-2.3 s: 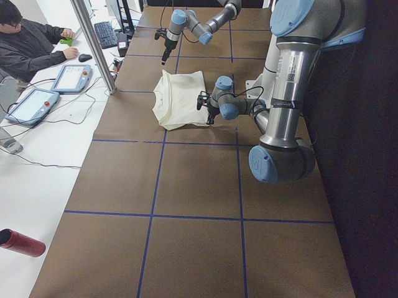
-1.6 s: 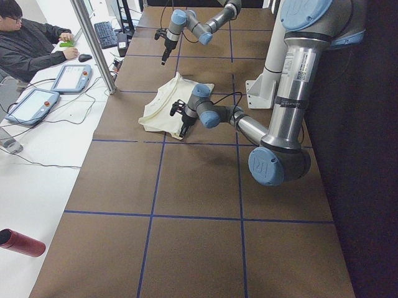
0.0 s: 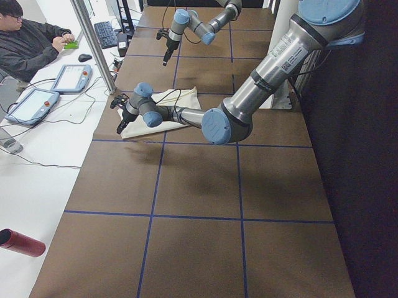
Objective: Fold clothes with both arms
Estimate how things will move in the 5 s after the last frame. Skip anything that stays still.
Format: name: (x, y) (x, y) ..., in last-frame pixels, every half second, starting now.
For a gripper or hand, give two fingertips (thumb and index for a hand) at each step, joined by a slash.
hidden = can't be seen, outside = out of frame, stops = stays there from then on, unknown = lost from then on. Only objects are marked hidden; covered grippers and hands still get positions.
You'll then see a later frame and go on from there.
cream shirt: (160, 114) (161, 113) (162, 113) (163, 113) (163, 113) (164, 112) (164, 112) (169, 108) (180, 99) (190, 92) (191, 91)
robot's left gripper: (119, 134)/(123, 129) (121, 136)/(130, 126) stops
robot's right gripper: (164, 66)/(168, 59) (169, 77)/(174, 71) (171, 88)/(175, 82) (175, 92)/(177, 87) (176, 93)/(178, 89) (177, 91)/(177, 91) (176, 90)/(176, 90) (184, 85)/(184, 85) (199, 79)/(199, 79) (209, 72)/(209, 72) (213, 73)/(213, 72)

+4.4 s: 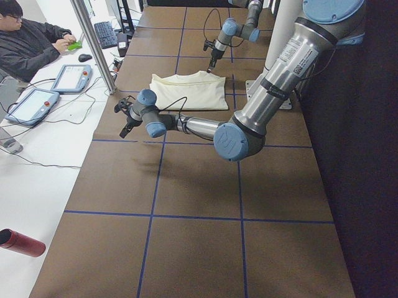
robot's left gripper: (123, 137)/(132, 127) (123, 136)/(132, 126) (129, 133)/(139, 122) (134, 132)/(144, 121) (147, 137)/(157, 125) stops
robot's right gripper: (208, 73)/(208, 73) (212, 73)/(212, 72) (211, 74)/(210, 68) (208, 72)/(207, 66) (209, 73)/(206, 66) (218, 76)/(212, 68) (225, 78)/(222, 74) (226, 78)/(224, 76) (226, 77)/(226, 77) (231, 79)/(226, 74) (230, 79)/(226, 75)

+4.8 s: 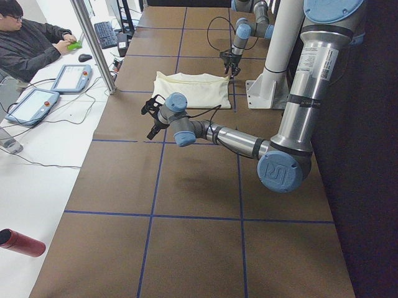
small green object: (75, 46) (75, 46) (75, 46) (75, 46) (75, 46) (75, 46) (74, 45) (73, 43) (71, 42) stops
hand on the right: (70, 41)/(75, 42) (70, 41)/(75, 42) (70, 41)/(75, 42) (70, 41)/(75, 42) (70, 41)/(75, 42) (70, 41)/(75, 42) (70, 40)/(75, 42) (69, 38)/(74, 40) (68, 37)/(73, 38) (68, 35)/(73, 37) (66, 34)/(71, 36)
robot's left gripper: (150, 137)/(160, 125) (150, 137)/(160, 125) (150, 137)/(160, 125) (150, 137)/(160, 125) (150, 137)/(159, 125) (150, 136)/(159, 124) (164, 124)/(168, 109) (197, 107)/(194, 93) (223, 104)/(219, 93) (228, 104)/(224, 93) (230, 106)/(225, 95)
robot's right gripper: (231, 79)/(226, 74) (229, 78)/(227, 76) (228, 77)/(228, 77) (226, 74)/(226, 74) (229, 73)/(229, 73) (227, 74)/(227, 70) (217, 67)/(219, 65) (211, 64)/(215, 63) stops

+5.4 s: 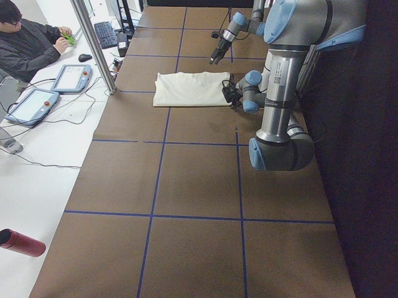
robot's right gripper: (210, 65)/(215, 64) (210, 65)/(215, 64) (210, 65)/(215, 64) (210, 66)/(216, 66) (215, 74)/(222, 72) (220, 79)/(226, 77) (221, 79)/(228, 78) (222, 80)/(229, 78) (223, 81)/(230, 79) (222, 81)/(227, 80) (222, 81)/(225, 80)

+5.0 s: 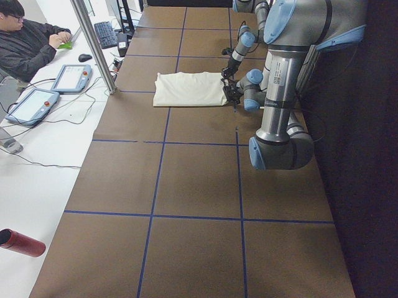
cream shirt: (192, 89) (192, 88) (193, 86) (209, 84) (211, 87) (209, 89) (207, 91) stops
robot's left gripper: (228, 99)/(227, 99) (227, 98)/(227, 98) (228, 87)/(227, 86) (234, 69)/(234, 69) (229, 68)/(229, 68) (209, 75)/(209, 75) (195, 81)/(195, 80) (189, 87)/(189, 86) stops
robot's right gripper: (222, 81)/(225, 80) (223, 80)/(223, 80) (224, 71)/(225, 71) (233, 54)/(233, 54) (229, 56)/(229, 56) (214, 65)/(214, 65) (202, 71)/(202, 71) (199, 74)/(199, 74) (197, 74)/(198, 74) stops

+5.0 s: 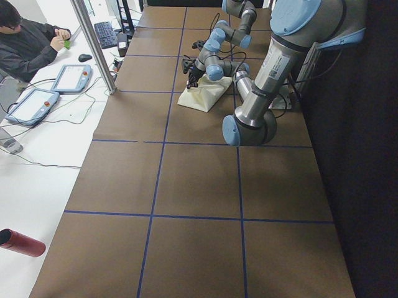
robot's left gripper: (188, 88)/(188, 88) (186, 88)/(186, 80) (187, 87)/(188, 75) (187, 87)/(188, 75) (187, 87)/(188, 75) (187, 88)/(189, 75) (188, 90)/(190, 78) (195, 94)/(197, 82) (200, 94)/(202, 85) (203, 98)/(205, 89) (204, 97)/(205, 94)
robot's right gripper: (195, 73)/(196, 73) (194, 73)/(200, 70) (202, 77)/(207, 70) (205, 83)/(208, 74) (202, 83)/(205, 74) (185, 74)/(189, 64) (170, 63)/(176, 55) stops

